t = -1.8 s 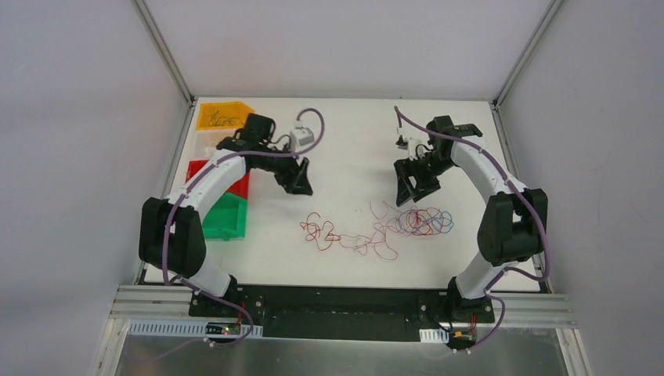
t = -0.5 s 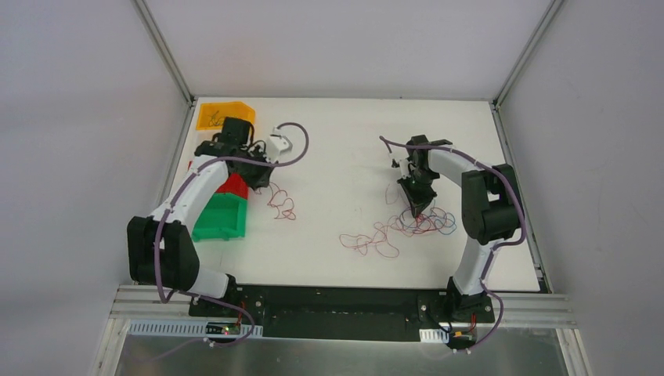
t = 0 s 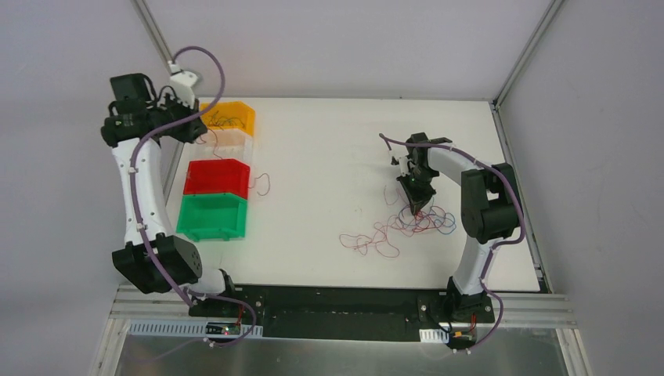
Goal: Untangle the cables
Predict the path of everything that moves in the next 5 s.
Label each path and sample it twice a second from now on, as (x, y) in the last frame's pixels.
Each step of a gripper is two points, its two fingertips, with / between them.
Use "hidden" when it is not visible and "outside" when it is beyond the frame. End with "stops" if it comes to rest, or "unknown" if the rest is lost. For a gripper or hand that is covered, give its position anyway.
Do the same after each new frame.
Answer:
short red cable: (237, 167) (195, 146) hidden hidden hidden hidden hidden hidden hidden hidden hidden
thin pink cable: (371, 241) (371, 241) (371, 241) (358, 228) (358, 227) (350, 218) (332, 190) (320, 168) (315, 154) (312, 137) (309, 120)
thin pink cable: (406, 215) (406, 215) (401, 212) (379, 190) (384, 197) (381, 195) (387, 197) (408, 200) (413, 203) (404, 207) (395, 211)
dark red cable: (423, 222) (423, 222) (417, 219) (392, 196) (395, 201) (391, 203) (393, 204) (414, 205) (421, 207) stops
blue cable: (434, 221) (434, 221) (428, 220) (398, 202) (404, 208) (404, 213) (406, 217) (418, 221) (424, 224) (427, 228) (430, 232)
robot's left gripper: (207, 128)/(208, 129) (180, 127)/(181, 127) (196, 160)/(209, 162) (279, 178)/(290, 189) (351, 222)/(357, 242) (349, 234)/(349, 235) (285, 150)/(286, 151) (204, 104)/(204, 104) (216, 103)/(216, 103) (293, 137)/(293, 137) (234, 40)/(235, 40)
robot's right gripper: (414, 213)/(414, 213) (413, 213)/(413, 213) (406, 212)/(406, 212) (383, 186)/(383, 186) (391, 200)/(402, 200) (383, 201)/(393, 199) (399, 205)/(399, 205) (420, 207)/(420, 207) (423, 210)/(429, 208) (396, 168)/(411, 158) (398, 214)/(411, 207)

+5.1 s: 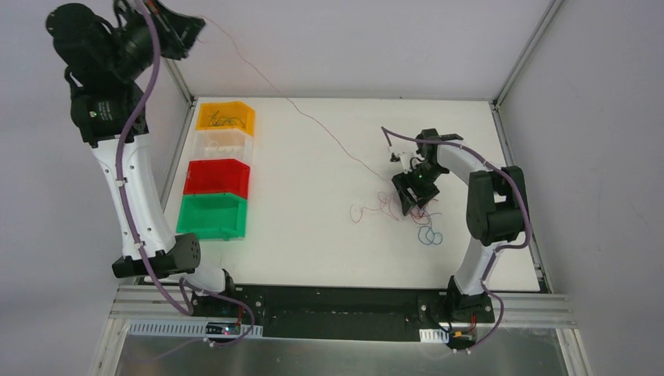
thin pink cable: (301, 112) (297, 116) (292, 121) (290, 125) (289, 129) (289, 133) (319, 143) (333, 154) (341, 165) (346, 180) (347, 185)
thin pink cable: (392, 210) (398, 209) (404, 209) stops
dark red cable: (418, 210) (429, 209) (440, 209) (444, 208) (444, 208) (444, 207) (429, 202) stops
robot's left gripper: (203, 18)/(204, 18) outside outside outside outside (189, 1)/(190, 1) (250, 89)/(251, 89) (284, 111)/(284, 111) (345, 145)/(348, 147) (360, 146)/(360, 146) (341, 146)/(341, 146)
robot's right gripper: (404, 214)/(418, 207) (424, 219)/(436, 212) (437, 221)/(453, 215) (418, 192)/(431, 187) (359, 184)/(369, 178) (350, 180)/(350, 180) (354, 113)/(354, 113) (354, 145)/(354, 145) (348, 142)/(348, 142) (348, 134)/(348, 134) (387, 191)/(399, 189)

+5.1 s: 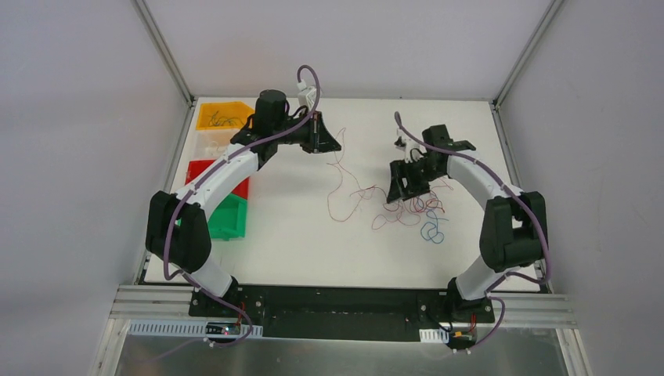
thin pink cable: (348, 186) (343, 180) (302, 166) (300, 178) (310, 190) (310, 192) (290, 202) (242, 218) (236, 203) (241, 194) (229, 212)
robot's left gripper: (341, 145)/(341, 146) (317, 130)/(317, 130) (276, 116)/(276, 116) (307, 168)/(308, 168) (287, 178)/(304, 186) (309, 182)/(320, 189) (310, 187)/(311, 187) (242, 200)/(243, 200) (219, 179)/(219, 179) (245, 181)/(246, 181) (208, 196)/(208, 196)
robot's right gripper: (387, 201)/(401, 198) (395, 202)/(395, 202) (417, 208)/(417, 208) (408, 195)/(410, 195) (405, 194)/(410, 192) (400, 193)/(413, 191) (399, 195)/(412, 192) (399, 200)/(411, 197) stops

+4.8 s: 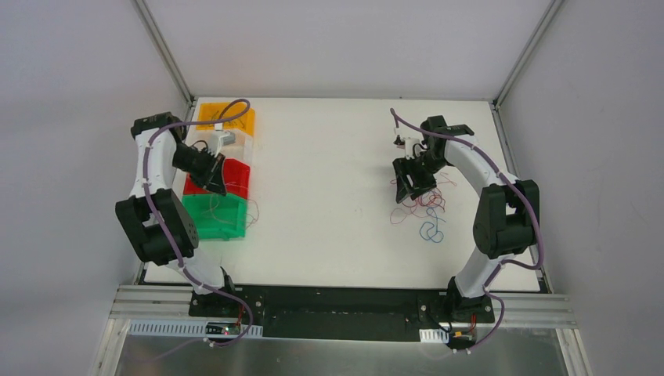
thin pink cable: (234, 211) (220, 213) (211, 216) (211, 218) (211, 218) (211, 218) (211, 218) (211, 218) hidden (211, 218) (211, 218)
thin pink cable: (415, 203) (415, 203) (415, 203) (415, 203) (414, 202) (413, 202) (412, 201) (412, 200) (399, 193) (372, 161) (266, 76)
robot's left gripper: (226, 193)/(227, 193) (183, 206)/(183, 206) (168, 197)/(169, 198) (214, 208)/(214, 208) (206, 200)/(215, 211) (254, 168)/(264, 182) (378, 206)/(386, 222) (401, 209)/(403, 217) (381, 200)/(381, 201) (333, 131)/(333, 131) (264, 38)/(265, 39)
robot's right gripper: (398, 201)/(411, 198) (398, 204)/(411, 201) (398, 205)/(411, 202) (399, 205)/(412, 202) (400, 207)/(412, 203) (413, 203)/(426, 202) (425, 199)/(437, 202) (418, 192)/(430, 196) (412, 197)/(419, 199) (419, 199)/(422, 199) (421, 200)/(427, 200)

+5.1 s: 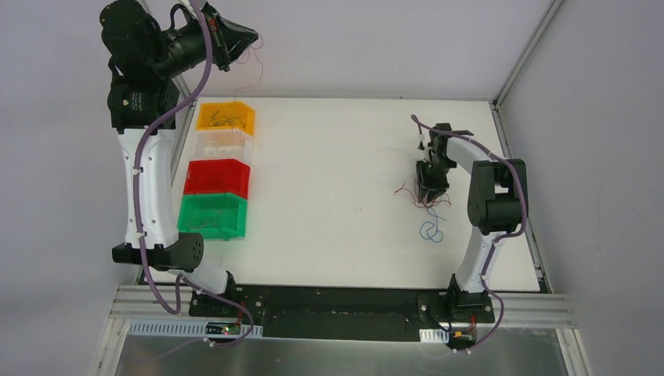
thin pink cable: (249, 62) (288, 155) (310, 215) (321, 220) (323, 221) (319, 214) (315, 206) (258, 198) (212, 215) stops
robot's left gripper: (258, 31)/(259, 32) (273, 88)/(273, 88) (307, 187)/(307, 187) (310, 200)/(319, 210) (316, 210)/(324, 227) (318, 228)/(320, 250) (312, 225)/(312, 226) (252, 195)/(252, 196) (213, 217)/(213, 217) (209, 210)/(215, 224) (215, 173)/(228, 196)

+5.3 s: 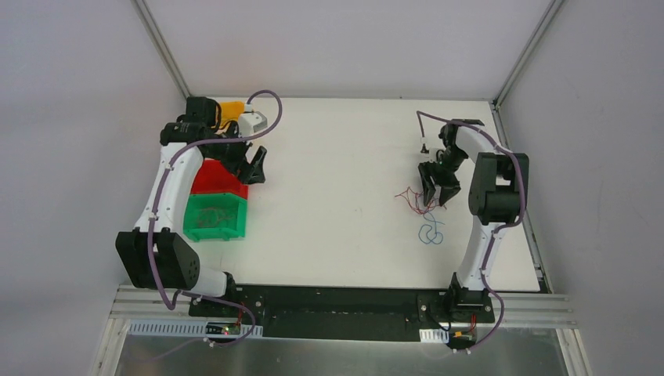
dark red cable: (420, 203) (391, 204) (362, 206) (363, 208) (320, 173) (251, 147) hidden hidden hidden hidden hidden
blue cable: (431, 230) (411, 223) (392, 217) (392, 217) (405, 221) (414, 222) (416, 221) (415, 221) (415, 220) (406, 218) (395, 216)
robot's left gripper: (247, 160)/(265, 179) (288, 195)/(307, 201) (329, 206)/(347, 202) (355, 205)/(356, 205) (314, 171)/(315, 171) (234, 124)/(235, 124) (205, 163)/(206, 163) (205, 165)/(219, 165) (270, 165)/(284, 175) (333, 181)/(342, 199) (343, 180)/(355, 193)
robot's right gripper: (425, 204)/(439, 204) (366, 202)/(374, 202) (379, 207)/(394, 207) (390, 213)/(396, 213) (414, 221)/(414, 221) (429, 221)/(429, 221) (423, 219)/(423, 219) (412, 209)/(412, 209) (398, 189)/(398, 189) (426, 218)/(448, 217) (404, 216)/(409, 217)

